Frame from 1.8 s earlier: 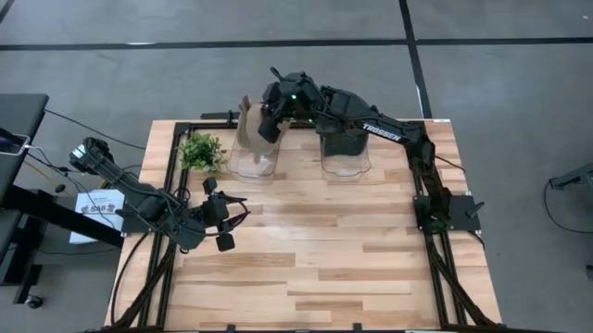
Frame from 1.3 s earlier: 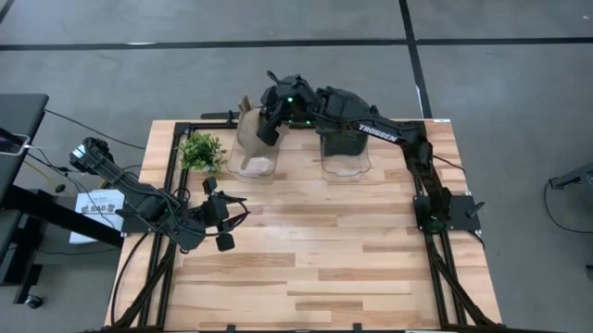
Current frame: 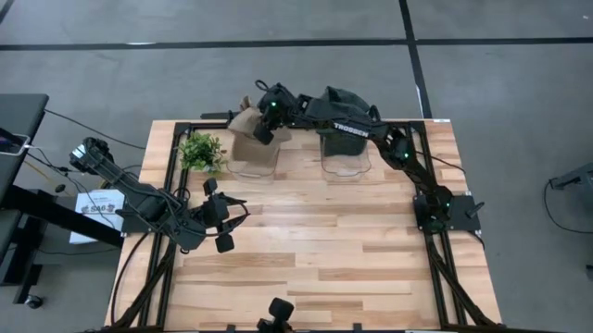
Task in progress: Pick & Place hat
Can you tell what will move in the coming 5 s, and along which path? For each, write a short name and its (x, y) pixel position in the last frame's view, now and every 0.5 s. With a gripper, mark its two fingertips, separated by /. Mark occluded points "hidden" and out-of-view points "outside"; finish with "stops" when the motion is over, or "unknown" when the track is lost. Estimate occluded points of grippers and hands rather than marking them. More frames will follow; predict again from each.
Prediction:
robot's left gripper: (247, 202)/(250, 213) (247, 202)/(250, 213) (247, 202)/(250, 213) (244, 204)/(248, 214) (245, 206)/(250, 215) (246, 207)/(250, 217) (247, 213)/(250, 222) (246, 213)/(250, 222) (246, 213)/(250, 223) (240, 226)/(242, 237) (246, 233)/(248, 244)
robot's right gripper: (262, 117)/(262, 117) (261, 126)/(263, 122) (267, 136)/(272, 121) (264, 123)/(271, 107) (271, 136)/(276, 121) (257, 121)/(257, 120) (258, 131)/(258, 131) (269, 106)/(269, 106) (268, 127)/(268, 127) (279, 161)/(279, 161) (317, 213)/(317, 213)

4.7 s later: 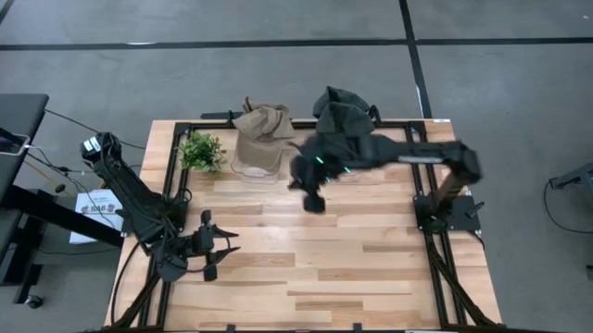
robot's left gripper: (239, 235)/(240, 246) (261, 231)/(263, 242) (254, 215)/(254, 225) (236, 207)/(235, 216) stops
robot's right gripper: (287, 184)/(287, 184) (344, 220)/(344, 220) (370, 229)/(370, 229) stops

